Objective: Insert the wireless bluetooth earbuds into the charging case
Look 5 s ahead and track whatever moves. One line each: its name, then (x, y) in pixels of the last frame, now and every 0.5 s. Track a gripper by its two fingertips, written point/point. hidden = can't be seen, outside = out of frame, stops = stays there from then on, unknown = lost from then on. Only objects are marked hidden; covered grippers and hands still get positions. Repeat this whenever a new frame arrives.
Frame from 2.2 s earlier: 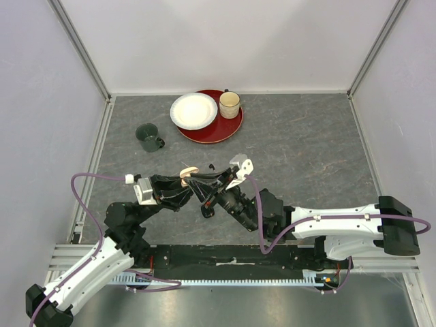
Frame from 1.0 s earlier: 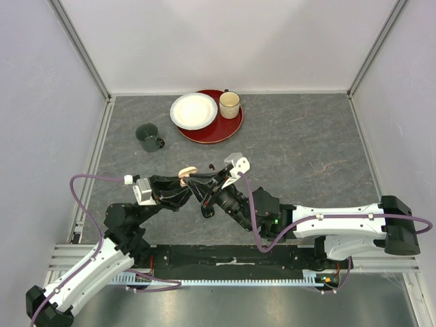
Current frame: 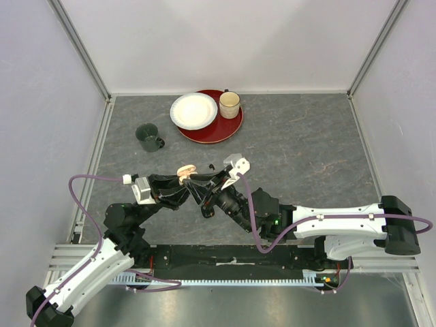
pink charging case: (186, 173) (184, 174) (188, 177) (193, 181) (196, 183) (198, 184) (210, 174) (229, 174) (248, 187) (251, 190) hidden
robot's left gripper: (196, 174)/(199, 180) (194, 174)/(197, 180) (196, 176)/(199, 182) (202, 182)/(204, 189) (205, 185)/(206, 191) (206, 184)/(208, 190) (212, 172)/(214, 176) (233, 182)/(236, 182) (251, 193)/(254, 192) (254, 196)/(258, 194) (248, 194)/(257, 192)
robot's right gripper: (184, 178)/(190, 173) (191, 171)/(209, 159) (203, 145)/(227, 138) (194, 158)/(216, 151) (192, 164)/(213, 157) (197, 170)/(217, 164) (225, 160)/(247, 163) (266, 151)/(284, 163) (270, 152)/(288, 164) stops

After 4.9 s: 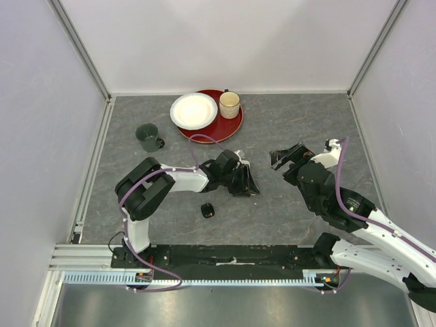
black charging case: (207, 211) (207, 211) (207, 211) hidden hidden hidden hidden hidden (219, 181) (234, 181) (233, 181)
robot's left gripper: (250, 194)/(259, 192) (235, 195)/(245, 193) (191, 165)/(209, 162) (159, 174)/(178, 170) (158, 177)/(178, 173) (159, 178)/(179, 175) (160, 179)/(180, 175) (159, 179)/(180, 175) (167, 173)/(186, 172) (202, 159)/(212, 168) (219, 172)/(224, 181)
robot's right gripper: (272, 151)/(290, 163) (271, 152)/(290, 164) (249, 165)/(271, 171) (209, 201)/(229, 198) (198, 211)/(216, 205) (199, 212)/(215, 205) (203, 212)/(216, 206) (210, 211)/(220, 206) (216, 187)/(225, 179) (232, 188)/(239, 176) (230, 189)/(236, 176)

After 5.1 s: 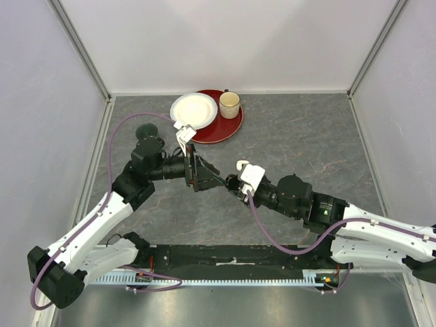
black charging case: (232, 181) (232, 180) (231, 180) (226, 174) (194, 168) (200, 167) stops
robot's left gripper: (220, 173)/(225, 182) (229, 179)/(235, 185) (236, 184)/(236, 185) (226, 175)/(228, 177) (197, 167)/(199, 170) (200, 166)/(203, 170) (204, 167)/(206, 170) (205, 166)/(208, 170) stops
robot's right gripper: (229, 189)/(236, 176) (228, 188)/(235, 175) (228, 188)/(235, 176) (227, 182)/(246, 162) (231, 141)/(246, 143) (206, 158)/(209, 169) (203, 160)/(205, 171) (201, 163)/(202, 173) stops

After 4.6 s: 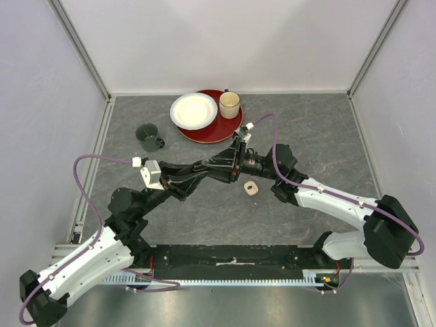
black charging case: (202, 166) (202, 166) (202, 168) (200, 170) (198, 171) (199, 173) (198, 174) (196, 177) (192, 179) (185, 180) (181, 180)
robot's left gripper: (206, 165)/(208, 170) (207, 165)/(210, 170) (207, 166)/(210, 171) (202, 170)/(204, 175) (203, 172)/(205, 176) (204, 173)/(206, 178) (203, 175)/(205, 180) (203, 179)/(205, 184) (199, 181)/(202, 186) (192, 182)/(194, 187) (187, 183)/(189, 188)
robot's right gripper: (202, 165)/(201, 172) (203, 164)/(202, 171) (203, 164)/(204, 172) (209, 157)/(220, 158) (201, 177)/(216, 170) (202, 176)/(217, 169) (201, 176)/(217, 170) (199, 171)/(214, 166) (210, 154)/(224, 150) (214, 161)/(228, 159) (207, 163)/(217, 160)

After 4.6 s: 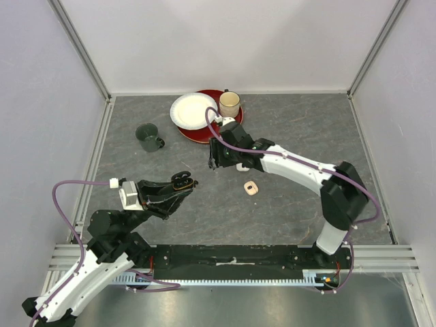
black earbud: (212, 166) (212, 166) (212, 166) (212, 166) (212, 166) (216, 171) (224, 184) (227, 189) (226, 190) (226, 191) hidden
robot's right gripper: (211, 163)/(223, 160) (208, 165)/(217, 163) (209, 166)/(217, 163) (209, 165)/(216, 162) (209, 166)/(215, 163) (212, 167)/(215, 166) (223, 181)/(226, 180) (223, 186)/(229, 185) stops

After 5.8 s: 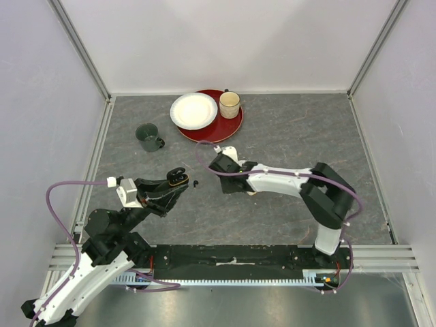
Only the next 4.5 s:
black charging case: (177, 177) (181, 176) (186, 176) (189, 176) (189, 176) (189, 177) stops
robot's left gripper: (184, 179)/(187, 183) (188, 177)/(191, 182) (193, 178)/(196, 183) (196, 178)/(198, 183) (195, 178)/(198, 183) (196, 179)/(198, 184) stops
robot's right gripper: (227, 187)/(230, 186) (223, 153)/(226, 152) (209, 155)/(213, 153) (198, 164)/(201, 162) (193, 170)/(196, 167) (191, 170)/(194, 168) (191, 173)/(195, 170) stops

